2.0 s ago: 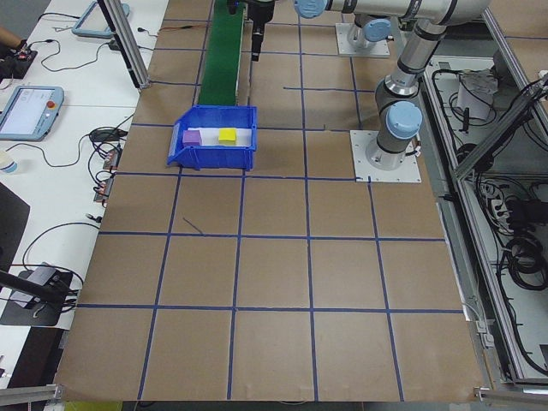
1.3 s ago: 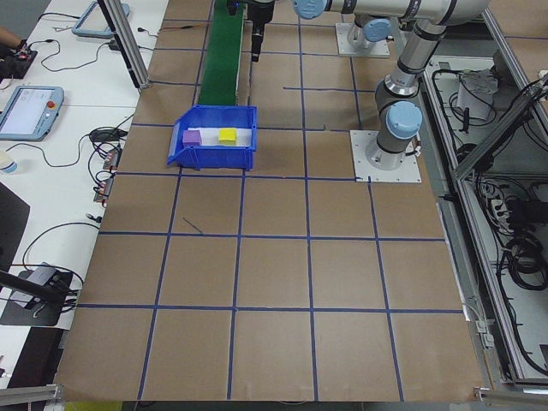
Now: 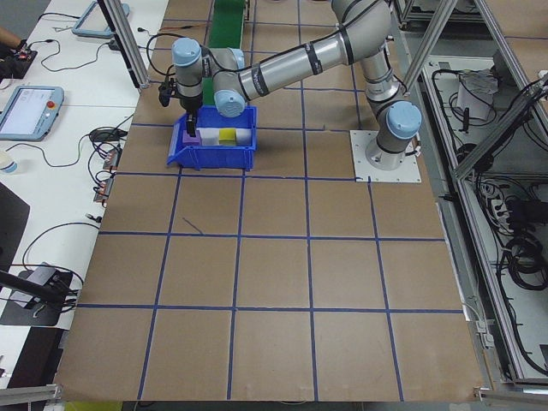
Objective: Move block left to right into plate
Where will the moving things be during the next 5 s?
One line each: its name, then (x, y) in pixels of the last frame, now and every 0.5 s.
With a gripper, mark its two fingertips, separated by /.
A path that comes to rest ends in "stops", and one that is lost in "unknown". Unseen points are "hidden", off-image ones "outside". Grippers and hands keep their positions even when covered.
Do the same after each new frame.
purple block: (192, 139) (192, 139) (194, 130) (197, 121) (201, 111) (207, 101) (213, 92) (217, 83) (218, 77) (219, 71) (220, 65)
left gripper: (191, 138)/(193, 129) (186, 146)/(187, 136) (187, 138)/(189, 129) (190, 129)/(192, 120) (194, 117)/(195, 109) (199, 102)/(200, 94) (204, 86)/(205, 79) (208, 82)/(209, 75) (210, 102)/(211, 94) (213, 119)/(214, 111) (216, 135)/(217, 126)

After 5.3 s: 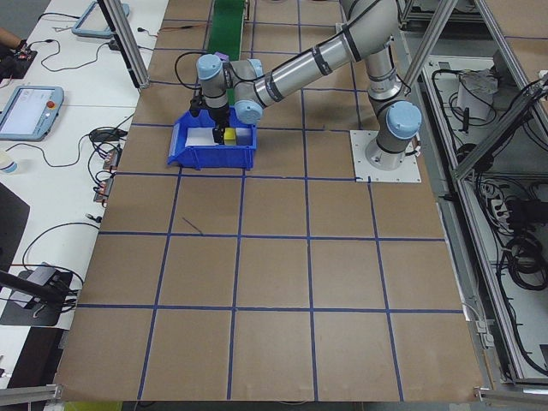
purple block: (220, 62) (220, 57) hidden hidden hidden hidden hidden hidden (224, 27) (225, 23) (225, 19)
yellow block: (227, 137) (227, 137) (220, 121) (216, 108) (215, 101) (214, 94) (215, 88) (215, 82) (216, 76) (217, 71) (218, 66)
left gripper: (218, 144)/(219, 135) (218, 144)/(219, 135) (212, 128)/(213, 120) (208, 114)/(209, 106) (208, 105)/(208, 97) (207, 95)/(208, 88) (221, 81)/(221, 74) (240, 65)/(240, 59) (255, 51)/(256, 47) stops

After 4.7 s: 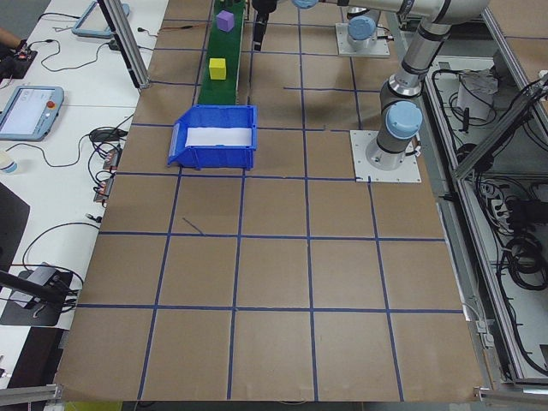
yellow block: (218, 69) (218, 64) (219, 59) (220, 54) (220, 49) (221, 44) (222, 39) (223, 35) (223, 31) (223, 27) (224, 22)

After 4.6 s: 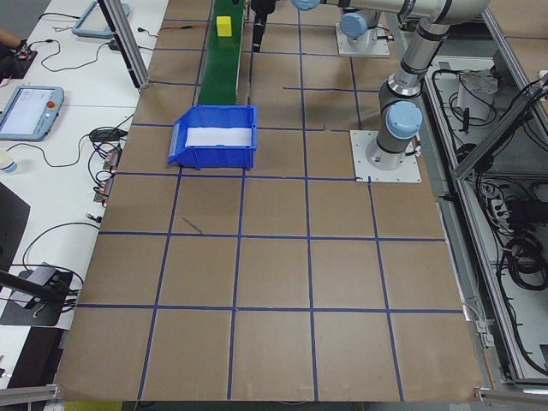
yellow block: (223, 26) (224, 22) (225, 18) (226, 14) (226, 11) hidden hidden hidden hidden hidden hidden

